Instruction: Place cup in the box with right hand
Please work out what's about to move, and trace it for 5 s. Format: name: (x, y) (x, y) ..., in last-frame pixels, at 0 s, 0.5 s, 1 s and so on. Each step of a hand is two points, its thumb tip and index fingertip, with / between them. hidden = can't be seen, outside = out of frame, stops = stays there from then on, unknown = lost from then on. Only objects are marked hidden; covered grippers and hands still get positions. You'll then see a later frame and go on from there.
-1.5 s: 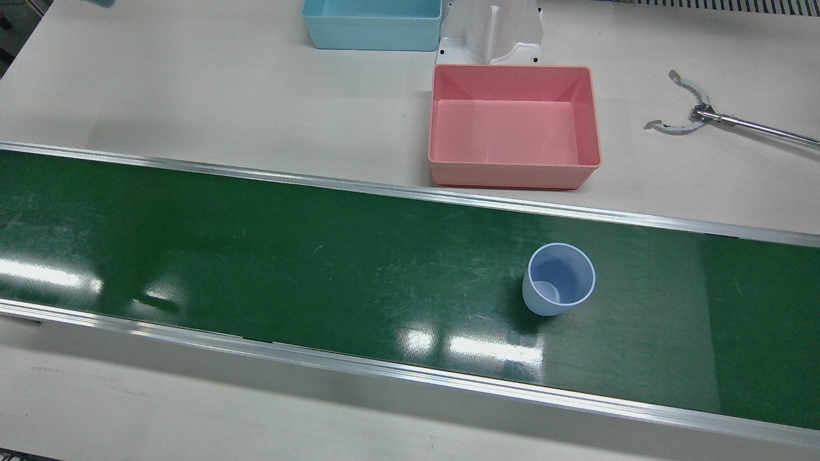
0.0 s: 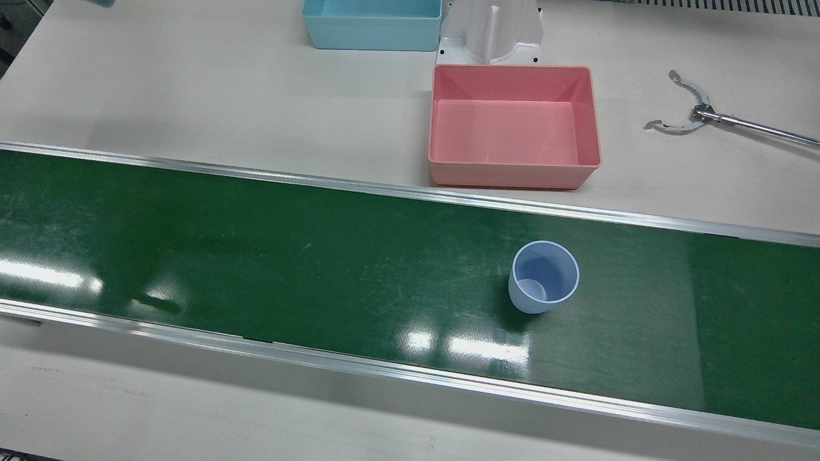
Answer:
blue plastic cup: (543, 277) (538, 276) (533, 275) (529, 275) (525, 274) (520, 273) (515, 273) (510, 272) (506, 271) (503, 271) (499, 270)

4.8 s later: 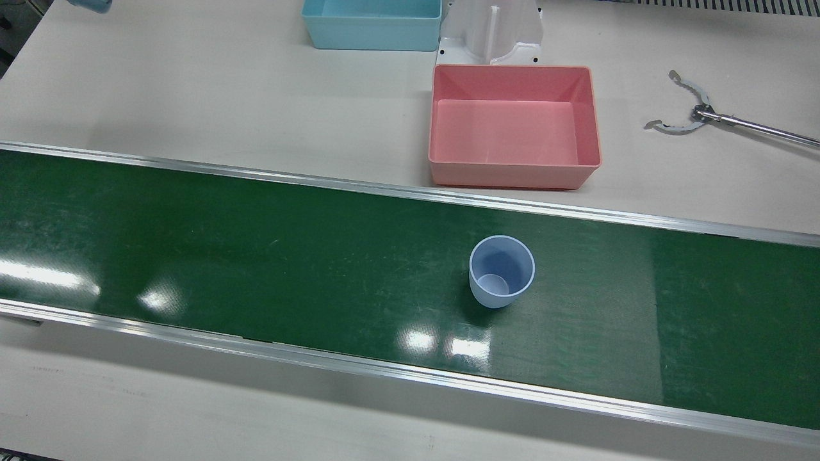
blue plastic cup: (501, 270) (495, 270) (489, 269) (483, 269) (479, 269) (473, 268) (470, 267) (466, 266) (460, 266) (455, 265) (450, 264)

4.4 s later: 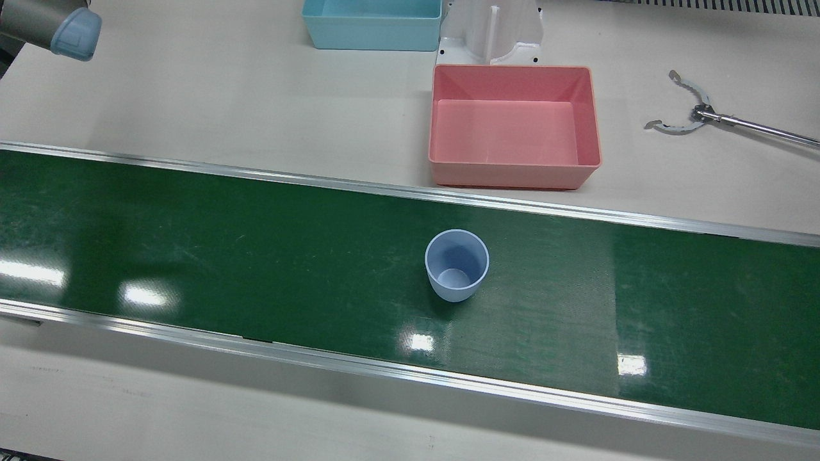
blue plastic cup: (456, 265) (452, 265) (447, 264) (443, 263) (440, 263) (437, 263) (431, 262) (425, 261) (419, 260) (415, 259) (412, 259)
white robot hand: outside outside outside outside outside (65, 154)/(12, 265) (127, 170)/(81, 277) (212, 192)/(178, 294) (282, 213)/(255, 296) (259, 193)/(225, 289) (233, 171)/(192, 282)

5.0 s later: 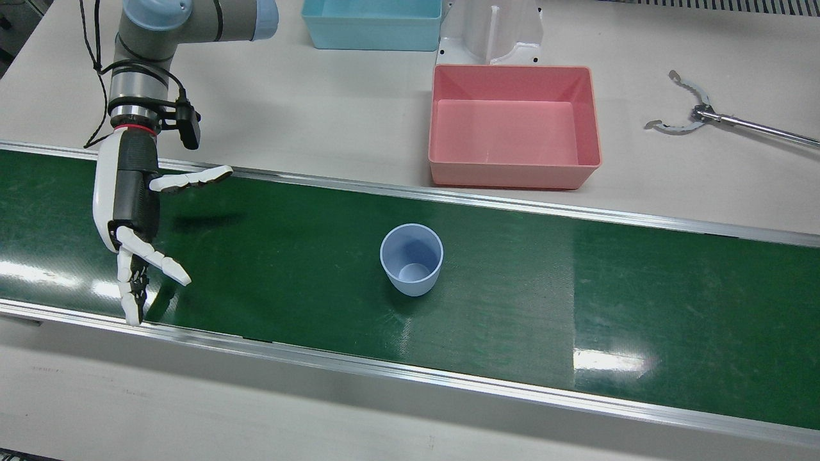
blue plastic cup: (411, 259) (407, 259) (403, 258) (397, 258) (392, 257) (388, 256) (383, 255) (379, 255) (374, 254) (369, 253) (365, 253)
white robot hand: (231, 169)/(188, 282) (208, 165)/(166, 275) (194, 160)/(152, 270) (191, 154)/(151, 265) (192, 153)/(154, 264) (193, 154)/(156, 264) (192, 154)/(155, 263) (192, 153)/(155, 262) (197, 150)/(162, 259) (203, 152)/(167, 260) (208, 168)/(171, 275)

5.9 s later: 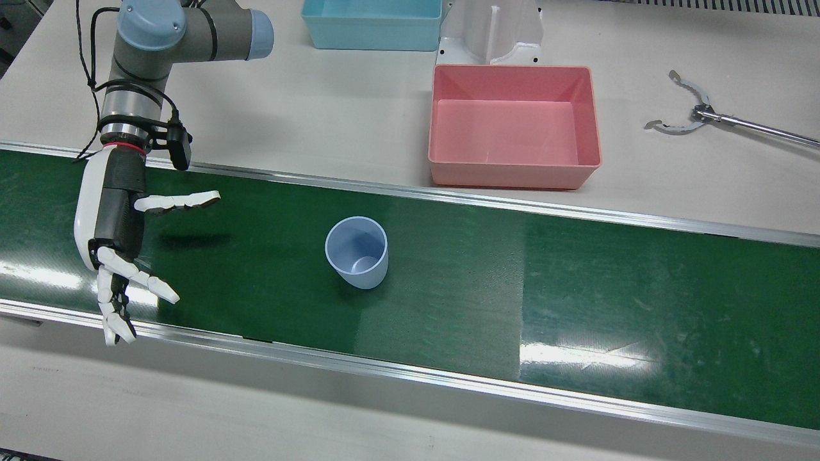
blue plastic cup: (357, 252) (353, 251) (349, 251) (343, 250) (340, 250) (337, 250) (333, 249) (329, 249) (325, 248) (320, 247) (316, 247)
white robot hand: (218, 195)/(177, 300) (233, 197)/(194, 304) (248, 199)/(209, 308) (264, 198)/(222, 310) (280, 197)/(244, 307) (297, 195)/(266, 304) (308, 197)/(280, 303) (317, 199)/(291, 303) (326, 201)/(300, 302) (332, 201)/(308, 302) (333, 202)/(310, 301)

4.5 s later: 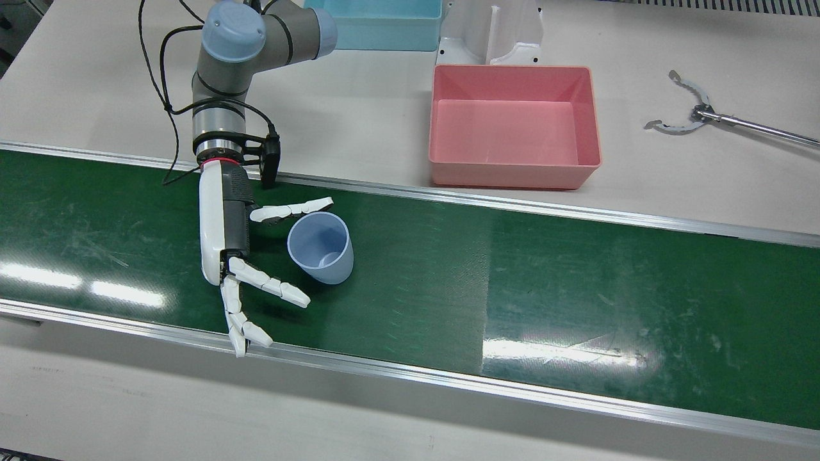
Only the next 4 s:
blue plastic cup: (320, 247) (316, 247) (311, 246) (307, 246) (304, 247) (304, 247) (309, 238) (338, 196) (406, 106)
white robot hand: (332, 201)/(307, 302) (333, 202)/(310, 301) (334, 202)/(313, 299) (335, 204)/(314, 297) (337, 206)/(316, 296) (341, 214)/(319, 293) (349, 214)/(327, 281) (371, 171)/(360, 235) (420, 78)/(438, 136)

